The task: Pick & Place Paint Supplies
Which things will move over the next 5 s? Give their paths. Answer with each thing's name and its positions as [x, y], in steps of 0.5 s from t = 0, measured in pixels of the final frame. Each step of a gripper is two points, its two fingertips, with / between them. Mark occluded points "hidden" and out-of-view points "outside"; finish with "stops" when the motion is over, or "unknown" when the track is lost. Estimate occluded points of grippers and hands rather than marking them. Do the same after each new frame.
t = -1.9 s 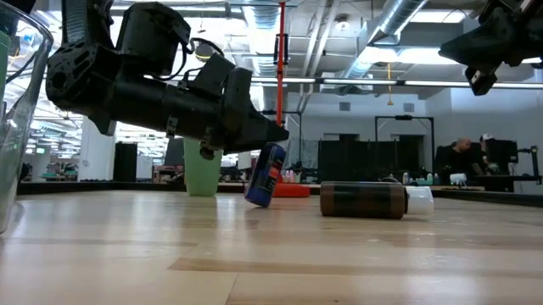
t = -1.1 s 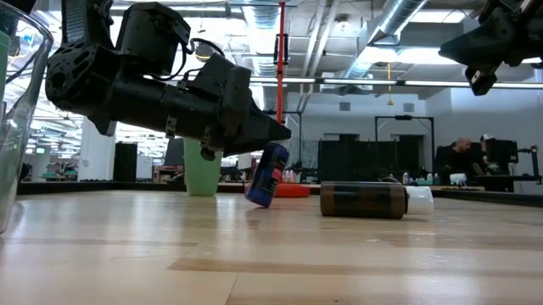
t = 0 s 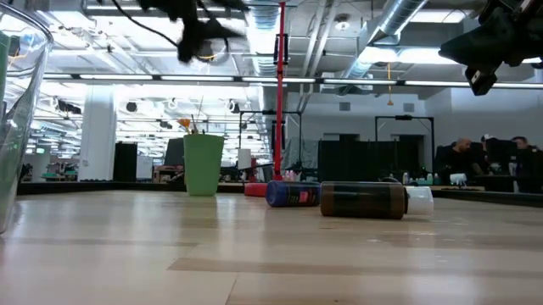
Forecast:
blue paint bottle with white cap: [298, 193] [298, 193] [298, 193] [298, 193] [298, 193] [299, 193] [301, 193] [303, 192] [379, 180] [456, 168] [517, 158]
robot's left gripper: [248, 35]/[253, 13] outside outside outside outside outside outside outside stops
robot's right gripper: [441, 50]/[440, 54] [439, 52]/[438, 53] outside outside [354, 85]/[357, 95] [327, 152]/[317, 151] [324, 208]/[309, 201] [331, 207]/[326, 205] [374, 136]/[374, 139] [454, 133]/[457, 135] outside

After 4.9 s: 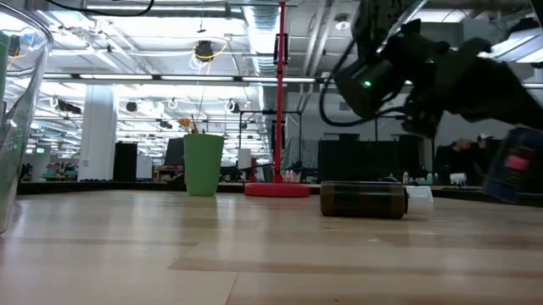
blue paint bottle with white cap: [517, 158] hidden hidden hidden hidden hidden hidden hidden hidden hidden [322, 87]
robot's right gripper: outside outside outside outside [470, 118]/[482, 123] [539, 98]/outside outside outside outside [533, 97]/[541, 103] [353, 67]/[360, 76]

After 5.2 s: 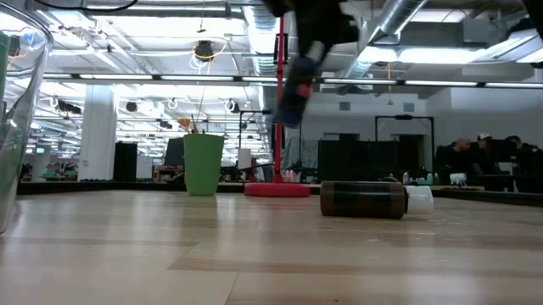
blue paint bottle with white cap: [299, 86] [219, 91] [259, 152] [256, 158] [254, 164] stops
brown paint bottle with white cap: [375, 200] [375, 200] [375, 200] [375, 200] [375, 200] [375, 200] [375, 200] [375, 200] [380, 173] [440, 125] [476, 109]
robot's right gripper: [306, 61]/[314, 70] [230, 63]/[243, 75] [262, 121]/[272, 126] [252, 143]/[269, 149] [272, 75]/[287, 88] [394, 56]/[392, 71] [422, 163]/[414, 166] [409, 204]/[401, 201] [427, 216]/[423, 216] [418, 86]/[430, 105] outside

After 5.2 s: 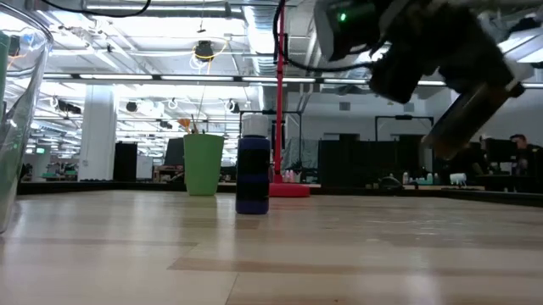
brown paint bottle with white cap: [475, 112] [483, 145] [489, 171] [514, 198] [521, 204] [521, 204] [521, 204] [521, 204] [522, 198] [530, 169] [537, 140]
robot's right gripper: [511, 86]/[521, 95] [535, 129]/[540, 133] [531, 149]/[534, 154] [500, 142]/[506, 154] [451, 115]/[462, 129] [502, 151]/[506, 164] [534, 187]/[528, 197] outside outside outside outside

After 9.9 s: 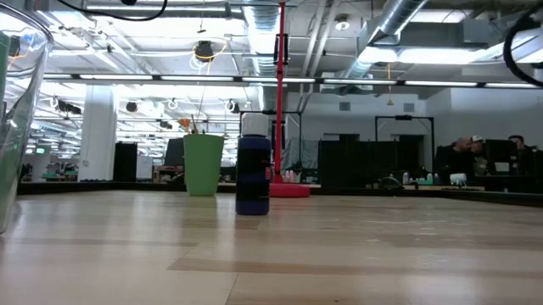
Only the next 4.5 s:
brown paint bottle with white cap: hidden hidden hidden hidden hidden hidden hidden hidden [489, 187] [350, 132]
robot's right gripper: outside outside outside outside outside outside outside outside [466, 200]/[489, 205] [320, 104]/[328, 112]

